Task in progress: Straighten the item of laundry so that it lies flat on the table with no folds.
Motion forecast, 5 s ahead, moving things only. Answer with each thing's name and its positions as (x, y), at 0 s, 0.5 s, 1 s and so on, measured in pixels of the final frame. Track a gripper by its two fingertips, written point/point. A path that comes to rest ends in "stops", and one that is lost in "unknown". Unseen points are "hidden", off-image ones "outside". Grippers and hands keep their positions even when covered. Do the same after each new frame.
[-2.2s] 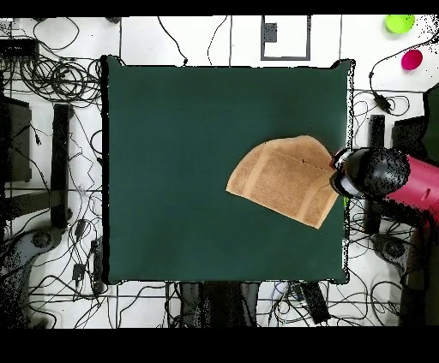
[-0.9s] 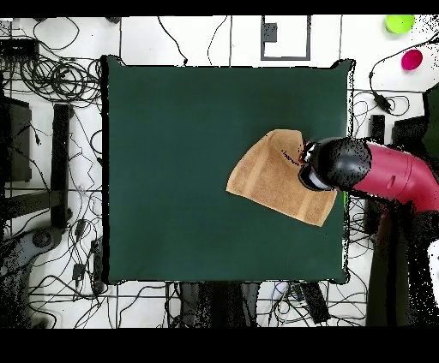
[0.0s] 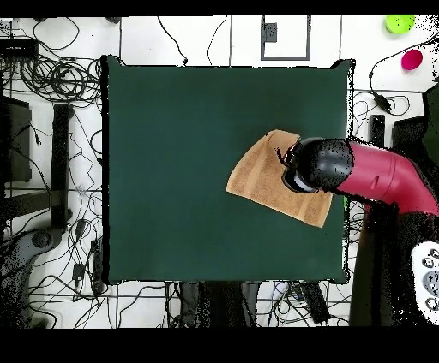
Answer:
tan towel: (281, 177) (274, 177) (261, 174) (254, 174) (249, 173) (235, 171) (224, 169) (221, 169) (222, 169) (232, 165) (236, 162)
gripper: (304, 163)/(304, 163) (281, 162)/(281, 162) (252, 163)/(252, 163) (242, 166)/(242, 166) (236, 166)/(236, 166) (222, 163)/(222, 163) (194, 156)/(194, 156) (194, 153)/(194, 153) (228, 146)/(228, 146) (277, 137)/(277, 137) (285, 133)/(285, 133)

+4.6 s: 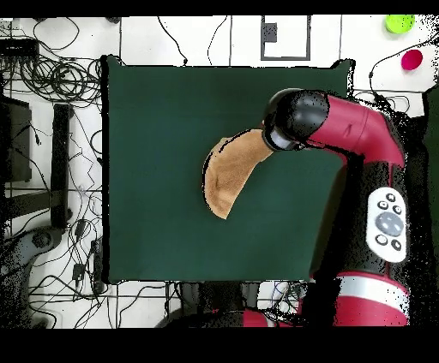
tan towel: (235, 164) (235, 162) (232, 161) (230, 159) (227, 158) (226, 159) (224, 160) (221, 159) (217, 159) (218, 157) (221, 155)
gripper: (285, 134)/(285, 134) (283, 133)/(283, 133) (276, 131)/(276, 131) (262, 124)/(262, 124) (247, 117)/(247, 117) (240, 119)/(240, 119) (229, 121)/(229, 121) (210, 121)/(210, 121) (197, 122)/(197, 122) (210, 120)/(210, 120) (222, 123)/(222, 123)

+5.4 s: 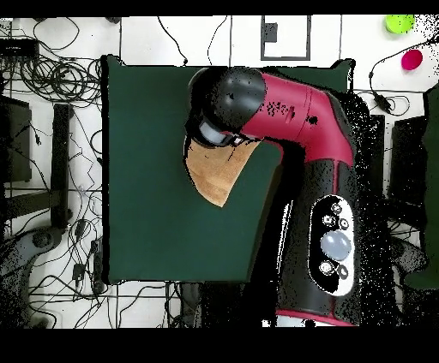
tan towel: (220, 151) (216, 149) (216, 149) (215, 145) (204, 137) (206, 137) (212, 136) (229, 136) (246, 151) (246, 138) (244, 130)
gripper: (221, 129)/(221, 129) (218, 131)/(218, 131) (218, 132)/(218, 132) (217, 130)/(217, 130) (203, 127)/(203, 127) (200, 120)/(200, 120) (211, 118)/(211, 118) (226, 125)/(226, 125) (252, 137)/(252, 137) (252, 130)/(252, 130) (249, 118)/(249, 118)

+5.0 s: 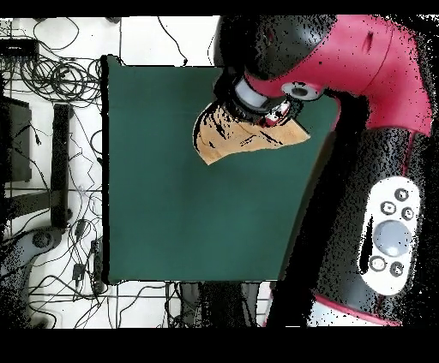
tan towel: (244, 129) (243, 131) (245, 134) (246, 135) (247, 136) (252, 141) (267, 149) (270, 138) (268, 137) (261, 133) (261, 133)
gripper: (249, 118)/(249, 118) (252, 121)/(252, 121) (262, 130)/(262, 130) (265, 138)/(265, 138) (264, 139)/(264, 139) (267, 145)/(267, 145) (283, 143)/(283, 143) (286, 129)/(286, 129) (282, 125)/(282, 125) (281, 115)/(281, 115) (281, 120)/(281, 120)

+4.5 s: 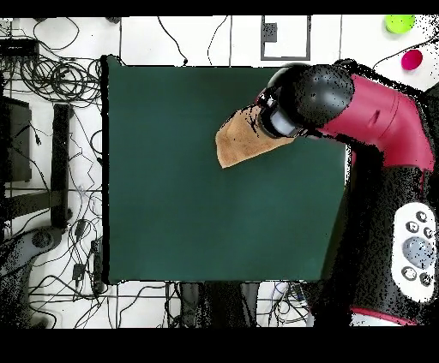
tan towel: (261, 133) (261, 133) (263, 134) (275, 146) (273, 142) (281, 137) (309, 145) (316, 137) (297, 122) (271, 108) (245, 100)
gripper: (281, 117)/(281, 117) (281, 121)/(281, 121) (287, 131)/(287, 131) (292, 130)/(292, 130) (289, 127)/(289, 127) (301, 123)/(301, 123) (336, 126)/(336, 126) (342, 114)/(342, 114) (316, 100)/(316, 100) (278, 82)/(278, 82) (252, 78)/(252, 78)

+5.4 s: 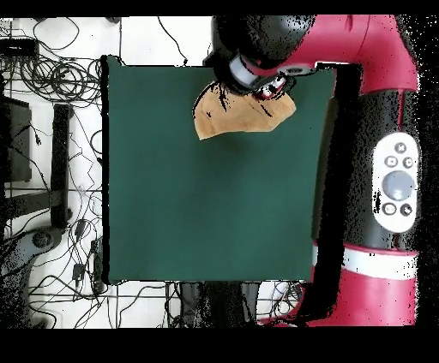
tan towel: (242, 108) (243, 112) (241, 111) (243, 113) (245, 115) (256, 136) (256, 150) (265, 142) (295, 135) (316, 125) (319, 123)
gripper: (250, 84)/(250, 84) (258, 100)/(258, 100) (261, 91)/(261, 91) (260, 97)/(260, 97) (260, 104)/(260, 104) (271, 128)/(271, 128) (250, 148)/(250, 148) (281, 128)/(281, 128) (338, 112)/(338, 112) (379, 86)/(379, 86) (378, 93)/(378, 93)

